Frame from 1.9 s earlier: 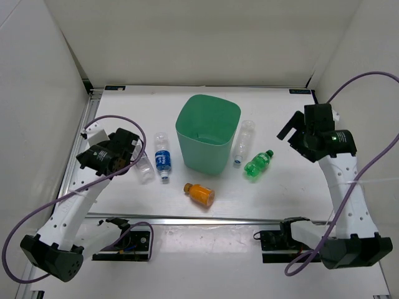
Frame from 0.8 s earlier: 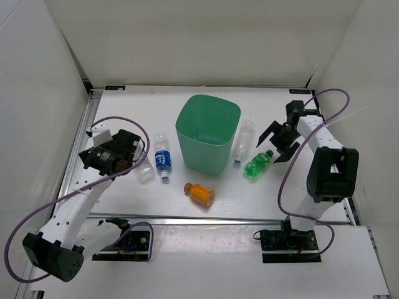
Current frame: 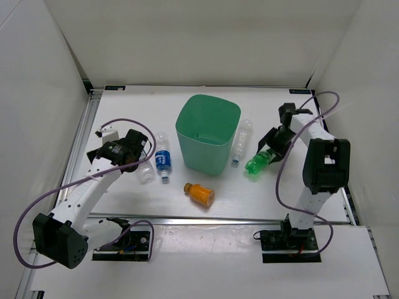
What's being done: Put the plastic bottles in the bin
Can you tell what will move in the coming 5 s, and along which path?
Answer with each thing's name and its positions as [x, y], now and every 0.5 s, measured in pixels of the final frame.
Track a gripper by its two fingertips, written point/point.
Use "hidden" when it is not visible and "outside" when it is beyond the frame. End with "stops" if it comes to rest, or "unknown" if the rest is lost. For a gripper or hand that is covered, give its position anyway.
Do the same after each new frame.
green plastic bottle: [260, 161] [257, 159] [257, 159] [259, 146] [265, 86] [238, 111] [211, 142] stops
clear bottle with blue cap: [242, 142] [243, 142] [243, 142] [243, 142] [243, 142] [243, 142] [243, 142] [243, 142] [242, 143] [245, 141] [223, 122]
robot's left gripper: [97, 172]/[118, 163] [100, 172]/[120, 163] [98, 174]/[119, 165] [98, 177]/[118, 168] [100, 175]/[120, 166] [103, 171]/[123, 161] [104, 172]/[124, 162] [103, 172]/[123, 163] [104, 173]/[124, 165] [104, 172]/[124, 164] [111, 169]/[132, 160]
robot's right gripper: [259, 153]/[269, 162] [262, 101]/[277, 118] [254, 143]/[270, 156] [255, 154]/[265, 163] [265, 75]/[274, 87] [215, 100]/[233, 111] [273, 81]/[288, 97] [248, 124]/[263, 135] [236, 131]/[251, 141] [257, 129]/[265, 135] [231, 75]/[242, 78]

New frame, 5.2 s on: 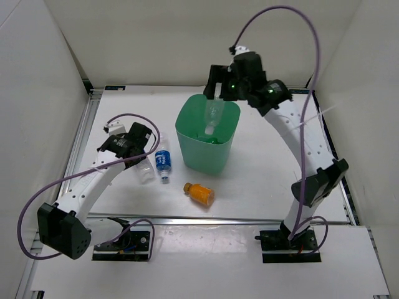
green plastic bottle: [209, 141] [214, 140] [218, 141] [218, 141] [218, 141] [218, 141] hidden hidden hidden hidden hidden
clear bottle with blue cap: [214, 114] [202, 140] hidden hidden hidden hidden hidden hidden hidden hidden hidden
clear bottle with white cap: [143, 164] [142, 163] [141, 156] [138, 142] [174, 61] [216, 116] [213, 132] stops
blue-labelled water bottle: [163, 156] [163, 156] [163, 156] [163, 156] [163, 156] [163, 156] [163, 156] [163, 156] [158, 139] [174, 104] [201, 99]
robot's left gripper: [111, 168]/[132, 158] [117, 167]/[136, 157] [131, 166]/[149, 158] [131, 146]/[143, 137] [171, 78]/[186, 70] [194, 98]/[215, 93] [139, 119]/[159, 109] [149, 151]/[166, 143] [157, 148]/[164, 144] [156, 64]/[166, 58] [188, 84]/[209, 80]
robot's right gripper: [205, 92]/[227, 92] [218, 94]/[242, 95] [232, 113]/[257, 114] [233, 116]/[258, 116] [237, 123]/[261, 124] [243, 126]/[267, 128] [241, 126]/[264, 129] [242, 126]/[265, 128] [244, 125]/[268, 127] [241, 127]/[264, 130] [241, 128]/[264, 130]

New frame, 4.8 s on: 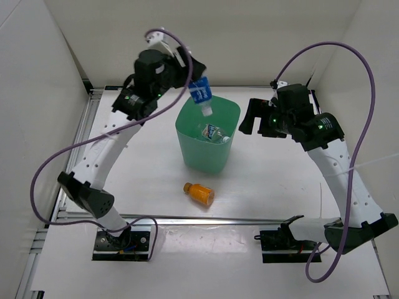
blue-labelled water bottle: [198, 86] [204, 116] [208, 129] stops
orange bottle: [200, 194] [200, 194] [200, 194] [200, 194] hidden hidden [174, 173] [171, 165] [171, 159] stops
robot's left gripper: [187, 71]/[203, 65] [156, 88]/[179, 81] [107, 130]/[127, 116] [103, 146]/[123, 131] [95, 162]/[116, 147] [90, 168]/[111, 153] [105, 166]/[127, 156] [136, 162]/[157, 160] [160, 148]/[176, 137] [161, 146]/[175, 131] [159, 153]/[170, 135]
robot's right gripper: [240, 128]/[263, 130] [224, 141]/[246, 133] [188, 202]/[198, 178] [199, 211]/[208, 190] [200, 212]/[209, 192] [196, 203]/[201, 195] [176, 197]/[192, 179] [208, 139]/[232, 129] [222, 140]/[248, 132] [235, 140]/[261, 132] [232, 145]/[258, 136]

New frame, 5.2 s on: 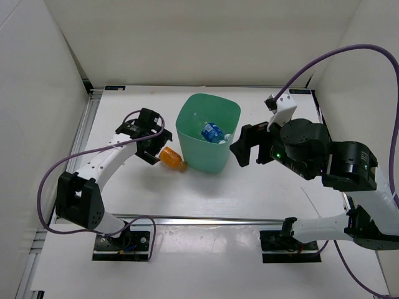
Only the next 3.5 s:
orange bottle: [172, 159] [172, 160] [170, 159] [163, 116] [204, 101] [221, 119] [225, 120] [228, 121]
robot's left gripper: [159, 159]/[170, 141] [161, 167]/[173, 151] [162, 169]/[170, 159] [151, 99]/[160, 86] [193, 93]/[213, 86] [151, 100]/[175, 91] [112, 132]/[136, 121] [101, 147]/[124, 136]
robot's right gripper: [231, 145]/[258, 136] [232, 146]/[259, 136] [236, 150]/[262, 140] [230, 151]/[257, 141] [246, 143]/[273, 137] [254, 141]/[282, 141] [245, 137]/[271, 143] [258, 120]/[281, 130]

